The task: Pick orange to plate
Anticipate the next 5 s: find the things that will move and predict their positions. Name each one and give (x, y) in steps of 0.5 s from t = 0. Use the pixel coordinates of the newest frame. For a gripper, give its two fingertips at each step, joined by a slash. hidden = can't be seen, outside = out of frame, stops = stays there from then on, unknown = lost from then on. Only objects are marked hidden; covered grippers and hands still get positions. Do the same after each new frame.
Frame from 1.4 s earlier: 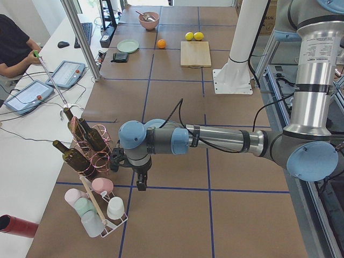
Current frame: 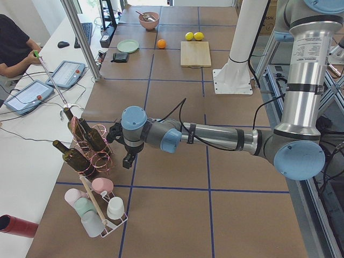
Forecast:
light blue plate: (157, 132) (157, 132) (157, 132) (157, 132) (157, 132) (157, 132) (157, 132) (157, 132) (155, 122) (154, 109) (156, 95)
robot's left gripper: (131, 162)/(141, 146) (138, 155)/(146, 141) (146, 151)/(151, 137) (150, 153)/(154, 139) (152, 152)/(155, 139) (153, 151)/(156, 141) (154, 149)/(156, 142) (156, 145)/(156, 144) (154, 138)/(154, 137) (145, 114)/(145, 114) (154, 90)/(154, 90)
robot's right gripper: (166, 4)/(166, 0) (163, 6)/(162, 2) (162, 7)/(162, 3) (161, 6)/(161, 3) (161, 6)/(161, 3) (161, 6)/(161, 3) (161, 6)/(161, 3) (160, 6)/(161, 2) (159, 6)/(160, 2) (157, 17)/(158, 13) (156, 26)/(157, 22)

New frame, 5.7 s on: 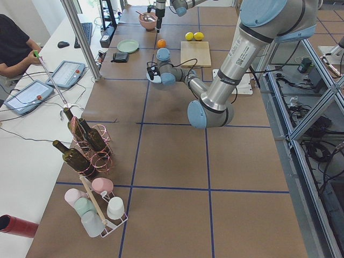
orange: (161, 44) (161, 44) (161, 44) (161, 44) (161, 44) (161, 44) (161, 44) (161, 44) (161, 43) (160, 44) (161, 57)
robot's left gripper: (162, 83)/(162, 82) (162, 86)/(161, 84) (155, 87)/(152, 76) (151, 87)/(149, 75) (152, 88)/(149, 76) (152, 88)/(150, 76) (152, 89)/(150, 77) (152, 89)/(150, 77) (149, 90)/(147, 78) (139, 98)/(142, 86) (136, 116)/(143, 105)
robot's right gripper: (157, 32)/(159, 28) (158, 34)/(159, 29) (159, 38)/(160, 33) (162, 43)/(162, 38) (161, 45)/(162, 39) (160, 46)/(161, 40) (159, 47)/(160, 41) (159, 46)/(160, 41) (160, 45)/(160, 41) (158, 44)/(159, 41) (156, 58)/(158, 54)

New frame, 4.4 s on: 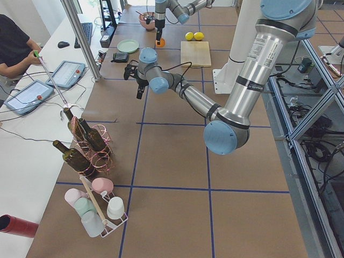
orange: (160, 42) (161, 55) (162, 67) (162, 73) (161, 76) stops
robot's left gripper: (140, 96)/(143, 84) (136, 114)/(142, 102) (132, 130)/(139, 118) (130, 134)/(138, 122) (129, 140)/(136, 128) (128, 153)/(136, 140) (128, 173)/(137, 158) (141, 179)/(148, 161) (147, 181)/(153, 162) stops
robot's right gripper: (158, 44)/(159, 40) (156, 56)/(158, 51) (158, 69)/(160, 64) (158, 76)/(160, 71) (156, 78)/(159, 71) (152, 70)/(155, 63) (155, 44)/(157, 37) (156, 24)/(156, 18) (159, 11)/(158, 6) (164, 3)/outside (166, 1)/outside

